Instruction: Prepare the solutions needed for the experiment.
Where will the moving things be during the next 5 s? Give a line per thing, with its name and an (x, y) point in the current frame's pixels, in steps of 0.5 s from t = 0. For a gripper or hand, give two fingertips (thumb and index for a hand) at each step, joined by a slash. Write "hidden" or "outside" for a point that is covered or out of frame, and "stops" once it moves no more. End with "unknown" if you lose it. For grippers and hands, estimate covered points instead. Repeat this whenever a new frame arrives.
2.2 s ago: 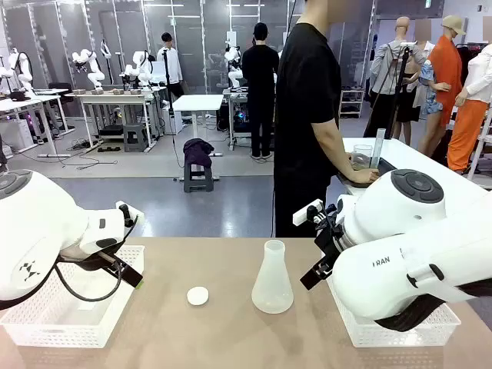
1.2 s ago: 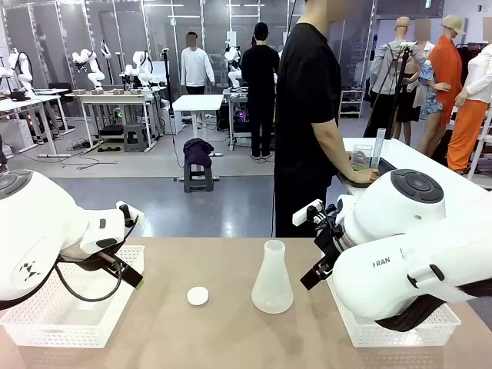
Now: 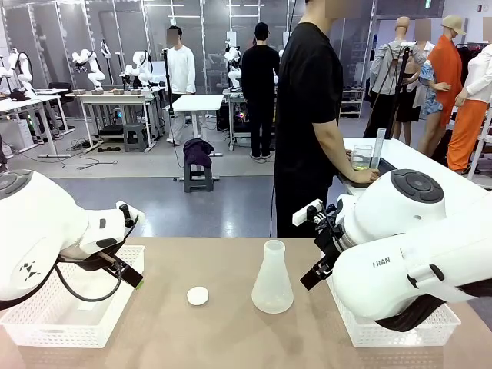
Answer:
plastic graduated cylinder: (377, 155) (377, 155) (377, 155) (377, 155) (377, 155) (367, 149) (336, 148) (282, 150) (239, 152) (236, 160) (235, 167)
clear plastic beaker: (361, 158) (361, 158) (361, 158) (361, 158) (361, 158) (361, 157) (358, 154) (328, 152) (289, 155) (286, 167) (292, 181)
hand on the left: (377, 171)/(380, 177) (377, 171)/(380, 177) (377, 171)/(380, 177) (377, 171)/(380, 177) (377, 171)/(380, 177) (367, 161)/(371, 169) (336, 157)/(339, 165) (284, 160)/(285, 168) (244, 160)/(242, 170) (242, 169)/(238, 180) (241, 178)/(236, 189)
hand on the right: (350, 151)/(354, 157) (350, 151)/(354, 155) (350, 150)/(353, 154) (349, 147)/(353, 151) (349, 146)/(355, 147) (349, 145)/(356, 145) (348, 143)/(356, 144) (322, 139)/(332, 142) (292, 138)/(302, 146) (294, 149)/(302, 157) (300, 160)/(309, 168)
robot's left gripper: (139, 285)/(114, 268) (139, 286)/(115, 268) (137, 268)/(113, 252) (126, 238)/(110, 237) (124, 235)/(109, 237) (129, 224)/(123, 231) (123, 225)/(133, 237) (119, 223)/(124, 249) (110, 227)/(115, 256) stops
robot's right gripper: (332, 265)/(307, 285) (333, 265)/(307, 284) (341, 243)/(314, 263) (342, 229)/(312, 231) (341, 229)/(313, 228) (335, 230)/(309, 218) (320, 229)/(306, 204) (313, 230)/(306, 203) (314, 230)/(309, 203) (316, 242)/(305, 220) (337, 232)/(324, 225)

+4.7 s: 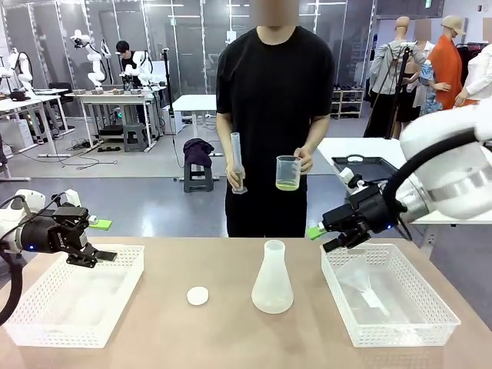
plastic graduated cylinder: (238, 164) (233, 170) (201, 185) (193, 191) (190, 194) (190, 198) (194, 199) (204, 196) (202, 198) (204, 199) (209, 200)
clear plastic beaker: (288, 173) (295, 186) (268, 202) (260, 205) (260, 207) (264, 208) (266, 209) (263, 210) (261, 210) (262, 211) (267, 209)
hand on the left: (244, 174)/(239, 184) (240, 181)/(234, 192) (209, 198)/(202, 211) (202, 204)/(196, 218) (200, 206)/(193, 221) (200, 211)/(195, 226) (205, 209)/(201, 226) (213, 204)/(208, 226) (213, 204)/(208, 226) (214, 206)/(209, 227) (219, 207)/(215, 226)
hand on the right: (297, 154)/(304, 162) (303, 164)/(312, 172) (275, 179)/(287, 189) (269, 181)/(280, 191) (267, 182)/(279, 193) (269, 183)/(281, 192) (271, 184)/(283, 193) (271, 184)/(281, 194) (271, 185)/(280, 194) (272, 186)/(281, 195) (275, 184)/(285, 193)
robot's right gripper: (324, 248)/(310, 234) (340, 229)/(327, 223) (339, 235)/(326, 228) (350, 237)/(345, 245) (347, 233)/(341, 245) (347, 234)/(343, 247) (349, 241)/(356, 260) (350, 252)/(363, 271) (352, 258)/(367, 275) (351, 261)/(364, 271) (354, 267)/(360, 270)

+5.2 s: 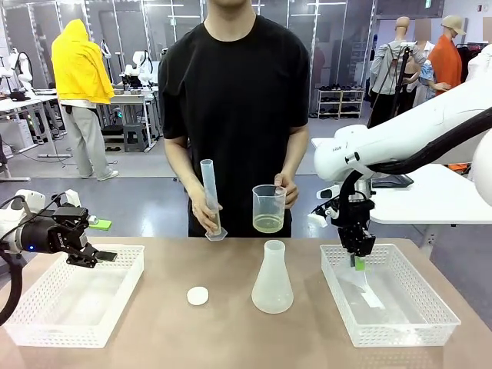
translucent plastic funnel: (357, 279) (357, 270) (358, 256) (355, 231) (353, 221) (341, 217) (309, 198) (274, 178) (259, 181) (258, 183) (252, 187)
robot's right gripper: (356, 268)/(359, 269) (359, 268)/(360, 269) (363, 257)/(364, 258) (356, 221)/(357, 222) (355, 216)/(355, 217) (351, 216)/(352, 217) (305, 188)/(306, 189) (281, 178)/(283, 180) (269, 181)/(271, 183) (269, 183)/(271, 184) (264, 188)/(265, 190)

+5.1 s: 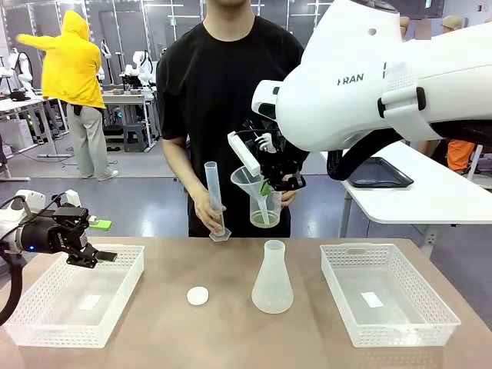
translucent plastic funnel: (251, 188) (259, 194) (266, 201) (267, 207) (268, 216) (270, 227) (271, 235) (274, 239) stops
robot's right gripper: (263, 190)/(264, 192) (275, 200)/(276, 202) (277, 204)/(278, 206) (277, 210)/(278, 212) (277, 219)/(278, 221) (278, 232)/(279, 234) (277, 237)/(278, 241) (275, 233)/(284, 254) (275, 233)/(285, 256) (275, 233)/(285, 256) (276, 219)/(286, 248)

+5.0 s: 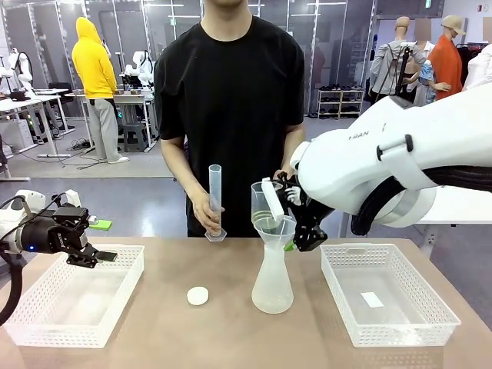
plastic graduated cylinder: (215, 203) (213, 205) (217, 203) (223, 201) (226, 201) (226, 200) (226, 198) (226, 196) (226, 194) (227, 191) (228, 190)
clear plastic beaker: (268, 205) (286, 205) (293, 200) (298, 196) (302, 197) stops
hand on the left: (224, 209)/(219, 228) (213, 207)/(212, 226) (215, 200)/(213, 219) (220, 193)/(217, 213) (222, 191)/(217, 211) (223, 190)/(217, 210) (223, 188)/(216, 208) (224, 186)/(217, 206) (224, 184)/(216, 203) (226, 181)/(217, 200) (228, 180)/(218, 199)
hand on the right: (276, 180)/(287, 189) (289, 181)/(300, 188) (296, 173)/(308, 181) (300, 167)/(313, 175) (299, 171)/(309, 177) (295, 175)/(305, 178) (291, 178)/(302, 180) (289, 177)/(300, 178) (285, 180)/(295, 180) (278, 182)/(287, 182) (273, 185)/(281, 184)
robot's right gripper: (276, 219)/(286, 248) (298, 189)/(305, 220) (344, 191)/(348, 220) (370, 199)/(364, 224) (363, 199)/(358, 225) (376, 220)/(363, 233) (376, 227)/(363, 219) (380, 236)/(373, 216) (368, 244)/(362, 217) (361, 235)/(361, 206) (362, 235)/(361, 206)

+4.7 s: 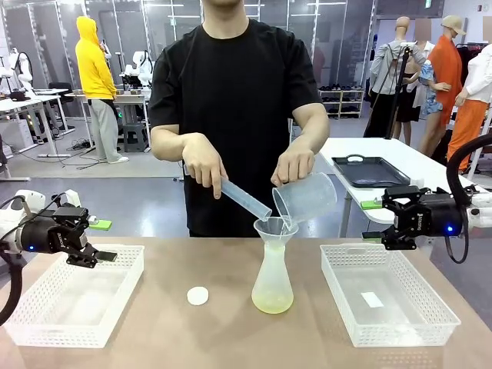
plastic graduated cylinder: (228, 190) (228, 191) (229, 191) (223, 191) (216, 191) (210, 191) (208, 195) (240, 189) (303, 194) (329, 217) (344, 242)
clear plastic beaker: (304, 199) (303, 201) (303, 201) (297, 201) (292, 200) (286, 200) (287, 202) (321, 202) (372, 225) (381, 245) (379, 263)
hand on the left: (228, 179)/(218, 198) (228, 180)/(218, 199) (228, 181)/(218, 201) (221, 183)/(217, 201) (214, 186)/(215, 201) (208, 188)/(214, 201) (205, 191)/(211, 204) (242, 190)/(248, 203) (304, 194)/(313, 210) (325, 212)/(333, 233) (334, 234)/(341, 259)
hand on the right: (275, 183)/(284, 182) (272, 187)/(280, 185) (273, 187)/(281, 185) (277, 184)/(286, 184) (280, 181)/(291, 184) (284, 178)/(296, 183) (286, 179)/(296, 184) (314, 179)/(331, 183) (364, 198)/(377, 205) (378, 213)/(393, 223) (381, 226)/(401, 238)
robot's right gripper: (362, 235)/(361, 206) (362, 235)/(361, 206) (362, 235)/(361, 206) (362, 235)/(361, 206) (362, 236)/(361, 207) (350, 236)/(336, 215) (337, 232)/(312, 220) (338, 231)/(312, 220) (334, 228)/(308, 217) (319, 228)/(290, 217) (318, 229)/(290, 215)

